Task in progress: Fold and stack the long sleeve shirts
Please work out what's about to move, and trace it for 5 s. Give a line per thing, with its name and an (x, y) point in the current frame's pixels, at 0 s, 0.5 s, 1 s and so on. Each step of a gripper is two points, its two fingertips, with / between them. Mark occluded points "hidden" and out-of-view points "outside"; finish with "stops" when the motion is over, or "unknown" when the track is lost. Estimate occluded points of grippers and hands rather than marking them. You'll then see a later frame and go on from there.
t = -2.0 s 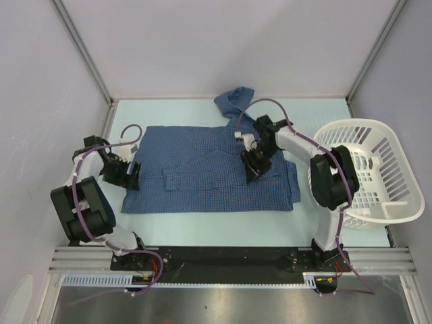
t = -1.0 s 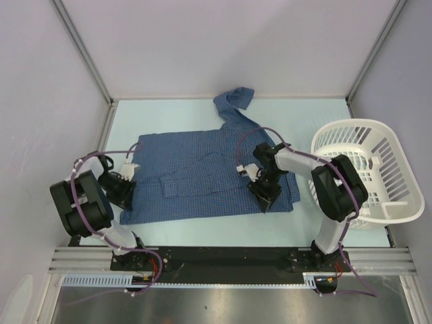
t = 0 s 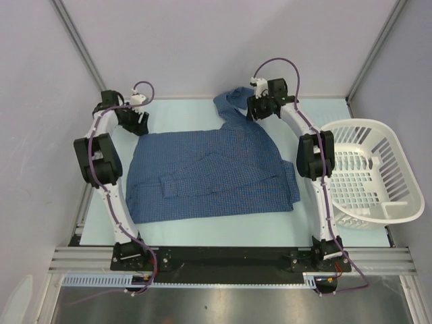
blue checked long sleeve shirt: (215, 171) (215, 171) (215, 170) (215, 170) (214, 167) (214, 170) (216, 177) (218, 183) stops
robot's left gripper: (139, 126)/(149, 132) (145, 131)/(151, 136) (147, 135)/(147, 136) (148, 133)/(148, 133) (140, 128)/(140, 128) (137, 140)/(137, 140) (136, 157)/(136, 157) (140, 180)/(140, 180) (138, 182)/(138, 182) (138, 185)/(140, 194) (122, 117)/(140, 135)
robot's right gripper: (246, 119)/(255, 116) (252, 118)/(252, 118) (257, 116)/(257, 116) (256, 115)/(256, 115) (260, 106)/(260, 106) (269, 116)/(269, 116) (276, 136)/(276, 136) (274, 171)/(274, 171) (273, 182)/(273, 182) (272, 174)/(281, 169) (259, 114)/(271, 111)

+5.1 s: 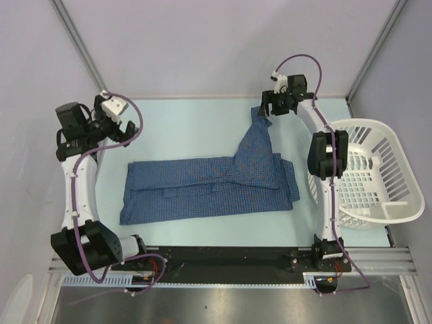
blue checked long sleeve shirt: (219, 184) (219, 184) (214, 184) (211, 186) (210, 188) (210, 188) (211, 189) (212, 193) (210, 189) stops
robot's left gripper: (119, 112)/(139, 128) (106, 100)/(130, 113) (129, 105)/(148, 125) (196, 150)/(198, 177) (213, 161)/(214, 188) (221, 182)/(221, 183) (222, 210)/(222, 210) (220, 234)/(220, 234) (215, 172)/(215, 172) (174, 165)/(174, 165) (158, 180)/(164, 181)
robot's right gripper: (257, 114)/(270, 112) (257, 118)/(258, 117) (244, 121)/(244, 121) (230, 168)/(230, 168) (232, 178)/(232, 178) (232, 183)/(232, 183) (242, 207)/(240, 188) (258, 192)/(263, 177) (266, 162)/(269, 159) (259, 162)/(261, 161) (259, 171)/(262, 169)

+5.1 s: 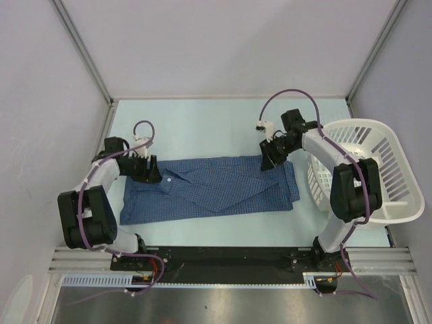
blue checked long sleeve shirt: (210, 188) (210, 188) (210, 188) (210, 188) (208, 179) (205, 169) (205, 169) (205, 169) (205, 169) (204, 167) (212, 169)
robot's left gripper: (152, 178)/(163, 180) (158, 151)/(167, 165) (169, 151)/(175, 166) (162, 150)/(169, 164) (151, 153)/(161, 164) (145, 151)/(158, 161) (146, 155)/(157, 164) (147, 161)/(156, 168) (149, 168)/(158, 174) (156, 179)/(156, 179) (181, 202)/(181, 202)
robot's right gripper: (261, 170)/(264, 167) (268, 159)/(272, 156) (266, 157)/(271, 152) (269, 158)/(270, 156) (263, 137)/(263, 137) (237, 107)/(242, 102) (257, 107)/(268, 104) (260, 150)/(270, 151) (258, 150)/(264, 152) (258, 142)/(258, 142) (252, 128)/(252, 128)

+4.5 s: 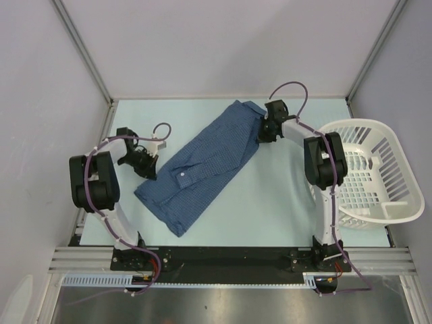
blue checked long sleeve shirt: (204, 167) (213, 169) (221, 171) (227, 172) (227, 172) (227, 172) (227, 172) (226, 172) (225, 170) (225, 153) (225, 146)
robot's left gripper: (156, 179)/(156, 179) (181, 202)/(181, 202) (197, 213)/(197, 213) (196, 203)/(200, 212) (189, 174)/(195, 199) (188, 218)/(181, 238) (199, 217)/(191, 233) (196, 227)/(196, 228) (196, 230)/(196, 230) (205, 179)/(205, 179) (206, 146)/(206, 146)
robot's right gripper: (258, 142)/(258, 142) (252, 128)/(252, 128) (252, 127)/(252, 127) (254, 134)/(264, 136) (251, 149)/(265, 134) (266, 232)/(262, 218) (259, 238)/(253, 227) (255, 231)/(255, 231) (253, 225)/(253, 225) (249, 171)/(249, 171) (248, 143)/(248, 143)

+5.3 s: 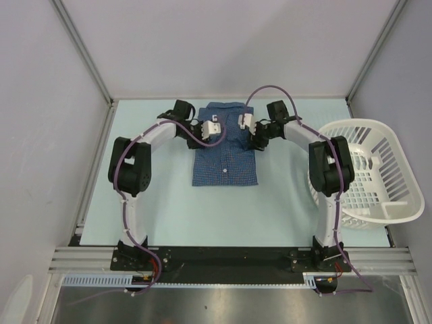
robot's left gripper: (205, 142)/(205, 147) (184, 146)/(192, 154) (190, 168)/(198, 171) (193, 174)/(198, 175) (196, 181)/(196, 181) (195, 187)/(195, 187) (188, 166)/(196, 170) (191, 155)/(201, 156) (199, 149)/(199, 149) (193, 147)/(196, 147) (197, 152)/(207, 156)
robot's right gripper: (249, 148)/(250, 139) (254, 147)/(261, 141) (251, 168)/(258, 168) (251, 174)/(254, 175) (254, 178)/(254, 178) (255, 183)/(255, 183) (258, 159)/(268, 160) (250, 149)/(257, 150) (243, 144)/(243, 144) (241, 139)/(242, 138) (248, 134)/(259, 135)

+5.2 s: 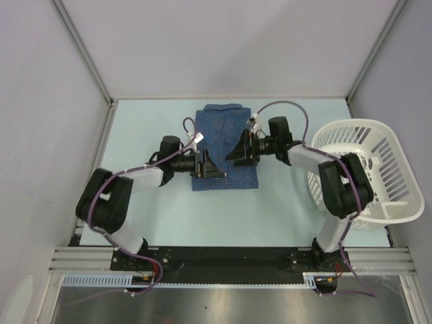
robot's left gripper: (216, 175)/(224, 174) (205, 181)/(212, 174) (216, 164)/(223, 159) (211, 153)/(218, 149) (207, 147)/(215, 141) (211, 155)/(218, 155) (211, 184)/(218, 180) (204, 176)/(212, 176) (193, 175)/(202, 174) (216, 175)/(219, 191) (223, 181)/(222, 193)
robot's right gripper: (227, 158)/(234, 163) (235, 164)/(242, 175) (226, 150)/(231, 161) (232, 134)/(236, 145) (228, 132)/(234, 141) (229, 136)/(234, 143) (224, 168)/(230, 176) (213, 173)/(219, 179) (214, 174)/(219, 182) (227, 142)/(230, 144) (227, 157)/(229, 158)

